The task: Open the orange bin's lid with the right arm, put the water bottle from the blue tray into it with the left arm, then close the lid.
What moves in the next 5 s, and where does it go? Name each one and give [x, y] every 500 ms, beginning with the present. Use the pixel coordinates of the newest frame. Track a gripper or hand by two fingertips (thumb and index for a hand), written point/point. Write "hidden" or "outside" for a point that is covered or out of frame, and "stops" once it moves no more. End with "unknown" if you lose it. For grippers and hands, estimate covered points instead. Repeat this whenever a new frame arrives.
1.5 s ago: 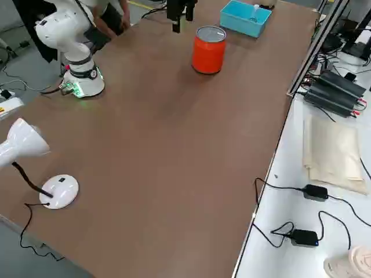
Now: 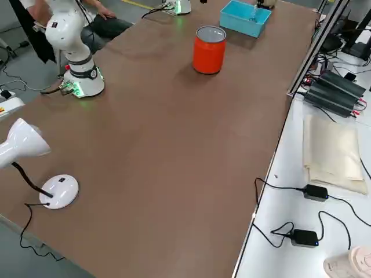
clear water bottle: [253, 16] [253, 16] [253, 16] [254, 4] [254, 1] [251, 1] [246, 2] [243, 2] hidden hidden hidden
robot's left gripper: [265, 10]/[268, 6] [261, 13]/[264, 10] [263, 13]/[264, 11] outside outside outside outside outside outside [227, 5]/[227, 4] [228, 11]/[227, 9]
robot's right gripper: [203, 3]/[205, 2] [211, 10]/[212, 10] [215, 18]/[215, 18] [218, 28]/[218, 28] [218, 35]/[218, 34] [220, 30]/[221, 30] [227, 18]/[227, 18] [223, 23]/[223, 22] [220, 25]/[220, 25] stops

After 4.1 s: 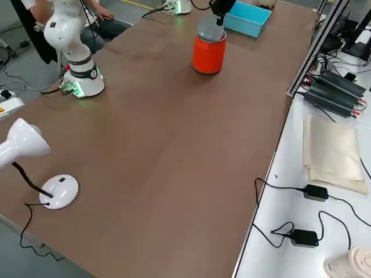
human hand on the left: outside outside outside outside outside [100, 37]/[99, 42] [101, 35]/[99, 40] [102, 33]/[101, 37] [106, 30]/[105, 35] [109, 24]/[107, 30] [105, 12]/[102, 19]
human hand on the right: [103, 20]/[111, 19] [103, 20]/[111, 19] [103, 20]/[111, 19] [103, 20]/[111, 19] [103, 20]/[111, 19] [103, 20]/[111, 19] [102, 19]/[111, 18] [105, 16]/[113, 17] [115, 11]/[120, 15] [123, 6]/[126, 12] [126, 3]/[127, 8]
robot's left gripper: outside [226, 9]/[226, 7] [230, 9]/[229, 7] outside outside outside outside stops
robot's right gripper: [219, 25]/[220, 25] [219, 25]/[220, 25] [219, 25]/[220, 25] [221, 19]/[222, 19] [212, 21]/[213, 21] [210, 25]/[210, 24] [211, 32]/[212, 31] [212, 32]/[212, 32] [213, 33]/[213, 32] [214, 29]/[214, 29] [215, 14]/[216, 13]

